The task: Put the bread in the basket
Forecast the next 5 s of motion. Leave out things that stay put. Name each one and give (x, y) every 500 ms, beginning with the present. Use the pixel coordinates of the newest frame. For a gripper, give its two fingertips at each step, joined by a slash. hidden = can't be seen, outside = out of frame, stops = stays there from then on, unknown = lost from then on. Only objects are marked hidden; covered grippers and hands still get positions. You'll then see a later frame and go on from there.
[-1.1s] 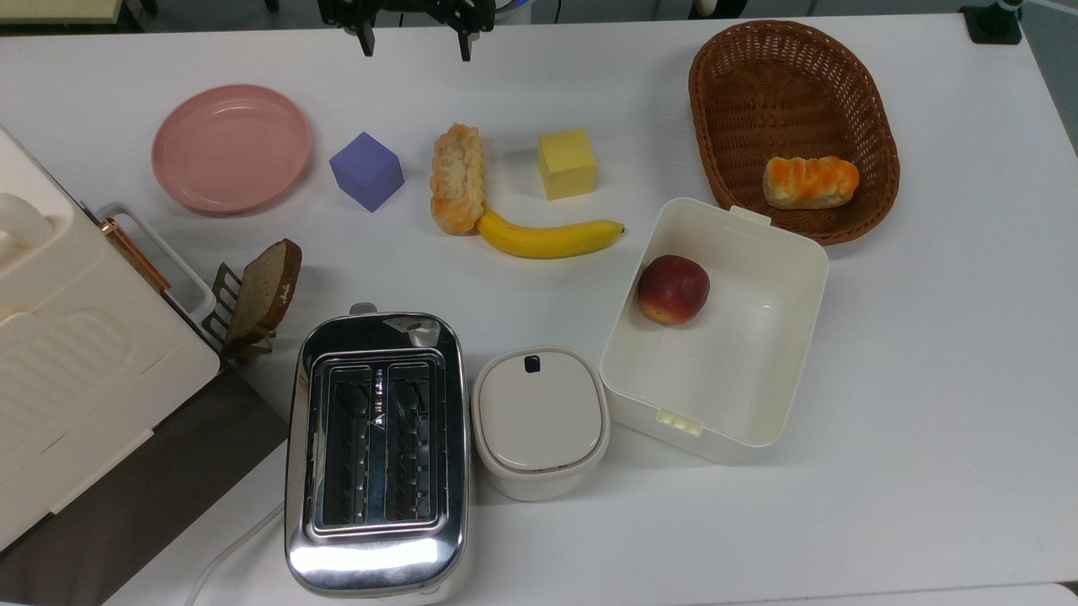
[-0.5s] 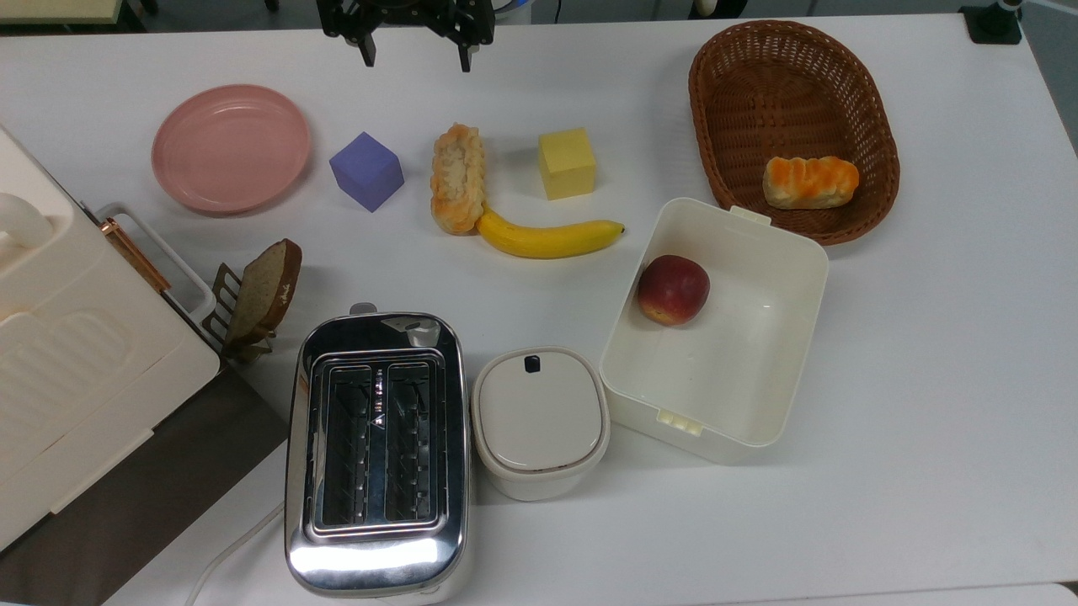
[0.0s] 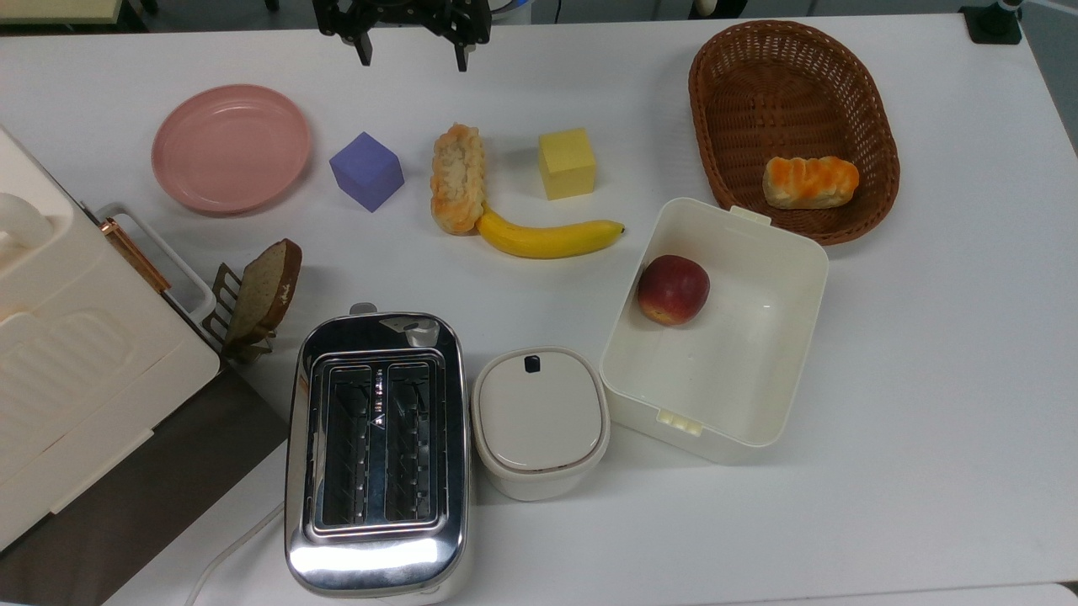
long ridged bread roll: (458, 178) (458, 178) (458, 178) (458, 179) (458, 184) (455, 187) (455, 163) (541, 113) (655, 100) (721, 118) (737, 124)
gripper: (370, 60)/(458, 64) (373, 61)/(460, 66) (408, 95)/(485, 96) (409, 127)/(479, 125) (404, 161)/(471, 160) (435, 172)/(474, 171) (446, 157)/(458, 157) (515, 78)/(524, 79) (697, 44)/(706, 44) (717, 75)/(781, 77) (618, 56)/(702, 61)

